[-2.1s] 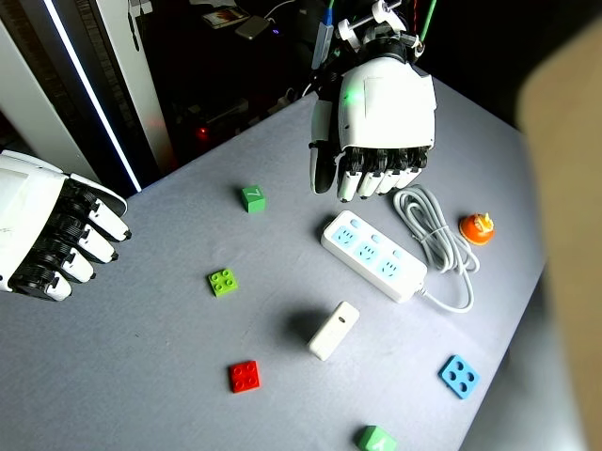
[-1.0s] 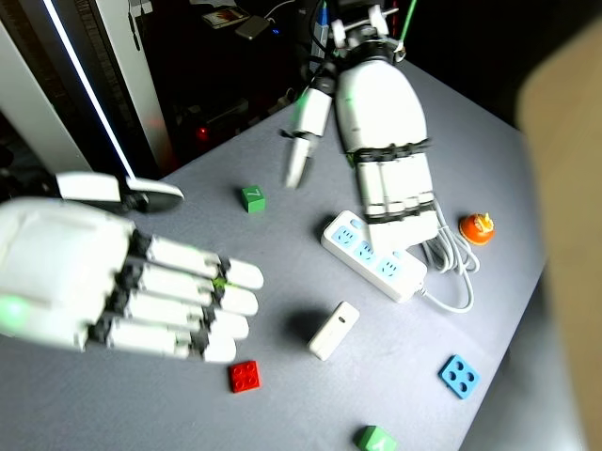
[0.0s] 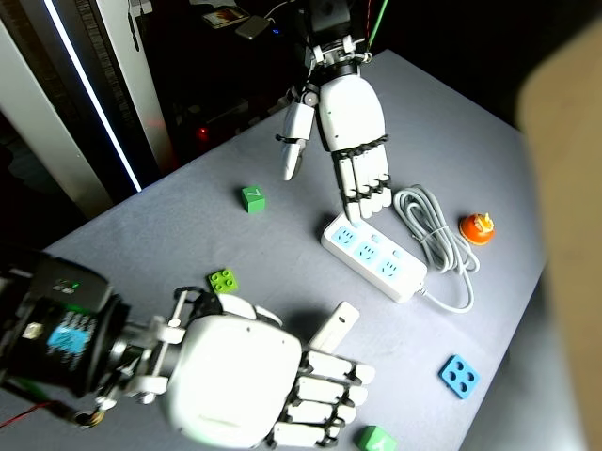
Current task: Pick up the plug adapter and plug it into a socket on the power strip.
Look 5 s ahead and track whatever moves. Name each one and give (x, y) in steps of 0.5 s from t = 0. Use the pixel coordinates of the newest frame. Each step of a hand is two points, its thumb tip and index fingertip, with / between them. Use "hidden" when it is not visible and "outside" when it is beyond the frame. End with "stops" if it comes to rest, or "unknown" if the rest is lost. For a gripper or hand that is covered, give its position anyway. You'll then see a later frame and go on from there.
white plug adapter: (333, 331) (333, 331) (333, 331) (333, 331) (333, 331) (333, 331) (330, 327) (322, 321) (318, 319) hidden hidden
left robot hand: (281, 325)/(373, 375) (297, 311)/(385, 354) (298, 308)/(385, 342) (298, 309)/(385, 341) (303, 308)/(390, 338) (306, 307)/(391, 336) (305, 309)/(379, 335) (304, 309)/(355, 328) (315, 305)/(352, 319) (344, 293)/(382, 306) (377, 283)/(413, 294)
right robot hand: (287, 179)/(356, 223) (273, 188)/(338, 232) (265, 197)/(328, 241) (264, 197)/(328, 241) (266, 197)/(329, 240) (268, 196)/(331, 239) (268, 194)/(333, 236) stops

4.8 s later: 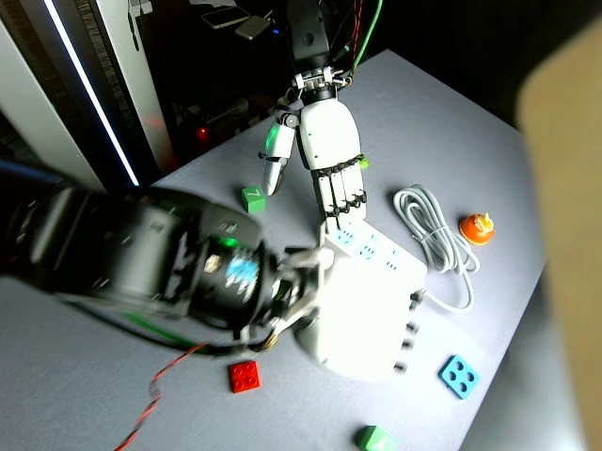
left robot hand: (362, 287)/(400, 299) (400, 277)/(434, 287) (419, 257)/(453, 262) (414, 250)/(449, 254) (409, 252)/(446, 257) (398, 255)/(434, 262) (392, 257)/(428, 265) (392, 254)/(427, 261) (393, 257)/(428, 265) stops

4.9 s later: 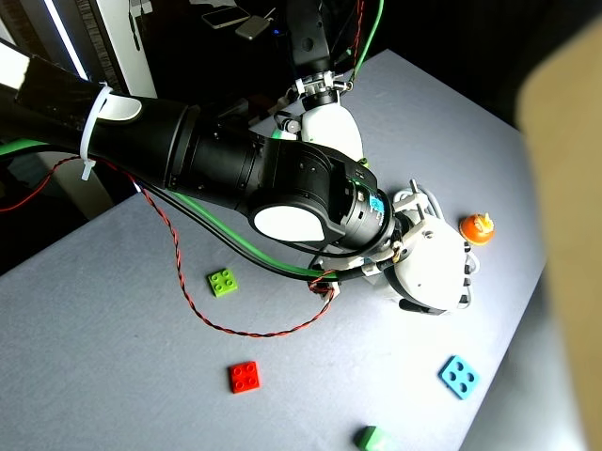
left robot hand: (391, 259)/(427, 267) (390, 258)/(426, 267) (390, 254)/(426, 262) (389, 249)/(425, 258) (389, 247)/(425, 256) (389, 247)/(424, 257) (386, 250)/(422, 260) (385, 251)/(421, 262) (383, 253)/(419, 264) stops

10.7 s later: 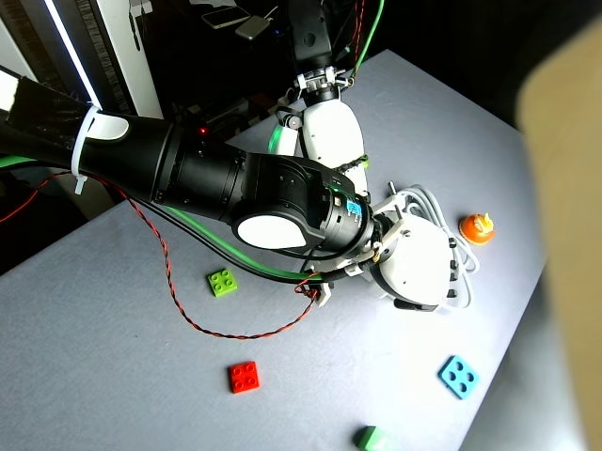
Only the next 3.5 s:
left robot hand: (381, 255)/(417, 266) (380, 254)/(420, 266) (375, 253)/(434, 268) (386, 247)/(455, 260) (356, 225)/(423, 251) (326, 204)/(391, 241) (285, 207)/(352, 258) (241, 218)/(311, 281)
right robot hand: (270, 196)/(336, 235) (270, 196)/(336, 235) (270, 196)/(336, 235) (271, 196)/(337, 235) (285, 193)/(352, 233) (300, 190)/(367, 231) (324, 184)/(396, 222) (350, 178)/(429, 212)

